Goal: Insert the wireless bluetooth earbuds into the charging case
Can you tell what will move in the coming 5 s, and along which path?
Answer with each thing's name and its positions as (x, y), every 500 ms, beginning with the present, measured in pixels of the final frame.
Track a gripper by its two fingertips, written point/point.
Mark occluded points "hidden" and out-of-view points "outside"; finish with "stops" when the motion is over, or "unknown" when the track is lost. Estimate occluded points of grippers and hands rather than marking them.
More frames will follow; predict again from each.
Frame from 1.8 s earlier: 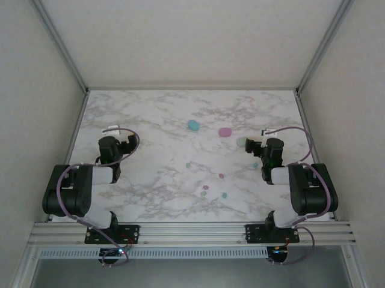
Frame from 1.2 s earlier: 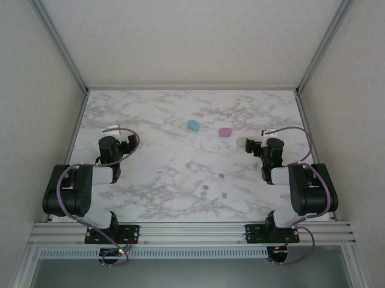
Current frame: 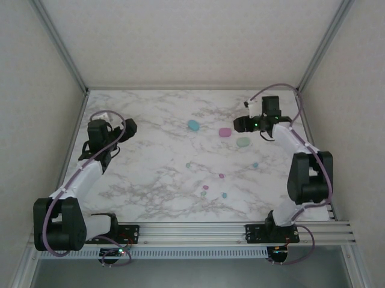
pink charging case: (225, 132) (225, 132) (224, 132) (223, 134) (218, 134) (212, 132) (208, 130) (205, 128) (203, 125) (202, 120) (201, 115)
robot's left gripper: (114, 132)/(131, 123) (120, 132)/(137, 126) (116, 131)/(135, 127) (116, 132)/(136, 128) (117, 133)/(136, 129) (139, 125)/(152, 120) (179, 114)/(190, 111) (197, 122)/(204, 121) (200, 121)/(202, 121) (197, 113)/(199, 112) (197, 112)/(199, 110)
robot's right gripper: (235, 124)/(246, 121) (226, 140)/(233, 130) (223, 138)/(227, 127) (222, 141)/(226, 132) (222, 141)/(224, 136) (208, 135)/(210, 128) (201, 138)/(203, 129) (201, 136)/(203, 127) (201, 133)/(204, 123) (201, 130)/(206, 117) (200, 125)/(204, 113)

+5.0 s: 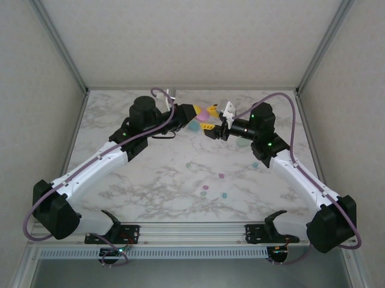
pink charging case: (201, 115) (201, 115) (200, 116) (199, 121) (198, 124) (197, 124) (197, 123) (197, 122) (197, 120) (196, 120) (194, 117)
robot's left gripper: (197, 112)/(199, 110) (197, 112)/(199, 110) (179, 115)/(189, 126) (192, 124)/(196, 136) (195, 122)/(198, 134) (196, 121)/(198, 131) (195, 121)/(198, 133) (195, 122)/(197, 131) (195, 119)/(197, 127) stops
robot's right gripper: (200, 125)/(204, 113) (201, 121)/(204, 113) (202, 124)/(203, 116) (202, 130)/(201, 123) (202, 131)/(201, 123) (202, 131)/(201, 123) (201, 130)/(201, 122) (201, 130)/(201, 122) (202, 127)/(204, 114) (201, 120)/(205, 107) (201, 113)/(207, 102)

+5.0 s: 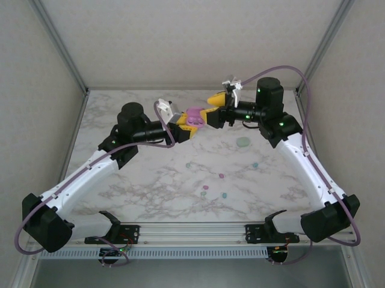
pink charging case: (195, 118) (189, 114) (184, 114) (178, 114) (174, 115) (175, 115) (175, 115) (176, 115) (176, 115) (168, 110) (175, 117)
pink earbud: (221, 176) (221, 176) (221, 176) (221, 176) (221, 176) (222, 176) (222, 176) (223, 176) (222, 175) (206, 149) (200, 137)
robot's left gripper: (193, 120)/(196, 127) (186, 118)/(190, 124) (177, 118)/(182, 124) (172, 118)/(177, 124) (172, 118)/(177, 124) (173, 118)/(178, 124) (173, 119)/(178, 124) (173, 119)/(178, 125) (173, 118)/(178, 124) (165, 115)/(170, 119) (167, 120)/(172, 125)
robot's right gripper: (201, 114)/(207, 102) (238, 110)/(246, 110) (222, 164)/(227, 164) (217, 172)/(223, 170) (217, 176)/(223, 173) (217, 176)/(222, 174) (218, 176)/(222, 174) (219, 177)/(223, 175) (218, 175)/(221, 173) (201, 144)/(203, 145) (196, 130)/(197, 132)

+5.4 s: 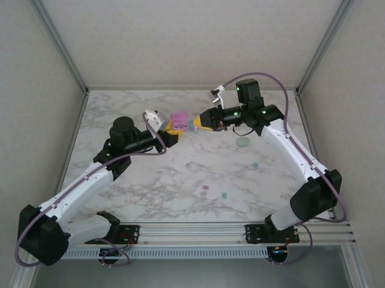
pink charging case: (179, 121) (186, 122) (187, 121) (187, 121) (187, 120) (185, 119) (174, 116) (164, 114) stops
pink earbud: (196, 128) (193, 125) (192, 124) (191, 125) (191, 124) (190, 122) (179, 119) (170, 117) stops
robot's left gripper: (177, 125)/(181, 130) (184, 124)/(187, 131) (184, 124)/(188, 131) (184, 124)/(188, 130) (185, 123)/(188, 129) (184, 121)/(188, 128) (170, 119)/(176, 125) (161, 117)/(167, 122) stops
robot's right gripper: (194, 124)/(195, 125) (192, 120)/(193, 121) (191, 121)/(192, 122) (190, 121)/(192, 122) (191, 120)/(194, 120) (191, 119)/(196, 120) (216, 125)/(221, 126) (205, 182)/(213, 184) (199, 185)/(207, 189) (200, 187)/(208, 190) (200, 186)/(205, 188)

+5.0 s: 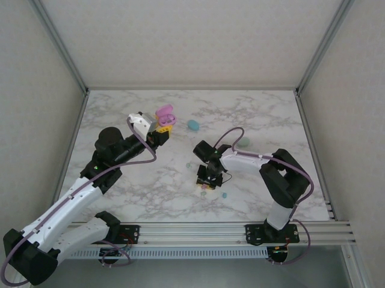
pink charging case: (165, 116) (165, 116) (165, 115) (164, 115) (166, 115) (175, 117) (184, 119) (188, 121) stops
pink earbud: (171, 119) (171, 119) (171, 118) (170, 118) (172, 119) (180, 120) hidden hidden hidden hidden hidden
pink earbud: (204, 187) (202, 187) (203, 187) (205, 186) (206, 171) (200, 141) (191, 127) (186, 126) stops
robot's left gripper: (163, 119)/(169, 125) (162, 119)/(169, 124) (161, 119)/(168, 124) (161, 119)/(167, 124) (162, 118)/(168, 124) (173, 120)/(178, 125) (185, 124)/(189, 130) stops
robot's right gripper: (200, 186)/(205, 188) (199, 186)/(204, 187) (199, 187)/(205, 187) (202, 187)/(206, 187) (201, 171)/(205, 171) (197, 129)/(200, 130) (186, 120)/(189, 121) (183, 122)/(186, 123) stops

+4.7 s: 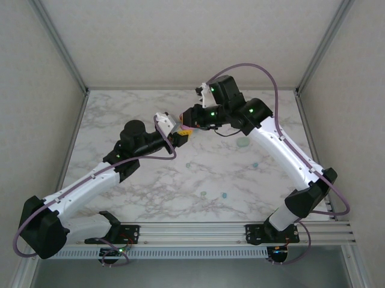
pink charging case: (188, 121) (188, 121) (188, 121) (189, 121) (190, 121) (191, 121) (193, 118) (198, 118) (205, 118) (211, 119) (212, 126)
robot's left gripper: (185, 123)/(190, 129) (185, 123)/(190, 129) (185, 122)/(190, 128) (186, 123)/(190, 129) (187, 123)/(191, 130) (187, 121)/(191, 127) (190, 117)/(194, 124) (191, 116)/(195, 122) (190, 116)/(197, 126) (175, 111)/(189, 125) (143, 107)/(166, 113)
robot's right gripper: (181, 122)/(185, 123) (181, 122)/(186, 123) (183, 121)/(188, 122) (200, 107)/(208, 109) (189, 102)/(199, 107) (192, 114)/(201, 120) (194, 111)/(198, 118) (193, 116)/(195, 123) (194, 119)/(195, 122) (211, 118)/(214, 121) (212, 128)/(215, 132)

